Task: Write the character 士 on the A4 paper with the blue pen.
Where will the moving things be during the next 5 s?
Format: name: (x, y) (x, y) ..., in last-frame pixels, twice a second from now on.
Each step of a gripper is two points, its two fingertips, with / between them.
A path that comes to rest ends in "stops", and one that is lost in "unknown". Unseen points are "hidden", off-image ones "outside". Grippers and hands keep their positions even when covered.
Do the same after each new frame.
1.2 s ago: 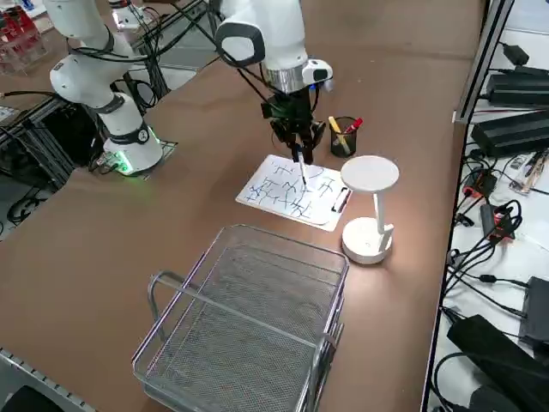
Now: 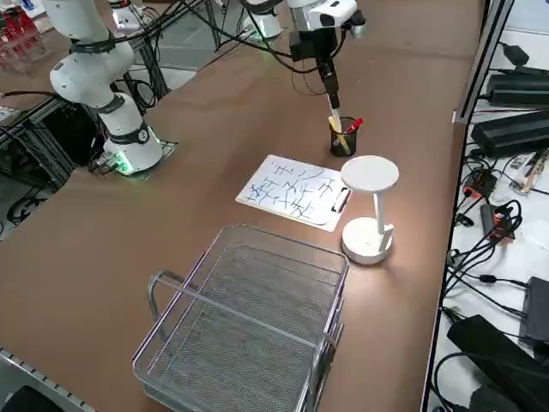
blue pen with white barrel: (336, 117) (341, 113) (347, 110) (350, 111) (351, 116) (349, 122) (346, 128) (344, 135) stops
gripper: (334, 108)/(333, 104) (336, 97)/(336, 93) (341, 96)/(341, 92) (347, 100)/(347, 96) (349, 105)/(349, 102) (346, 114)/(346, 110) (344, 120)/(344, 116) (344, 125)/(343, 119) (346, 127)/(344, 114) (354, 118)/(354, 101) (342, 102)/(349, 84)

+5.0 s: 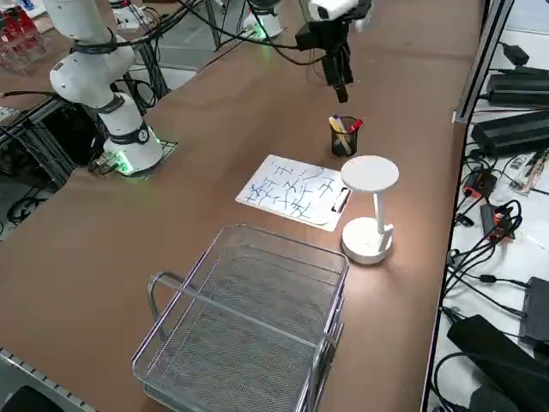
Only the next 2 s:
gripper: (342, 102)/(349, 84) (311, 84)/(325, 65) (286, 69)/(302, 46) (264, 63)/(280, 41) (258, 63)/(273, 42)

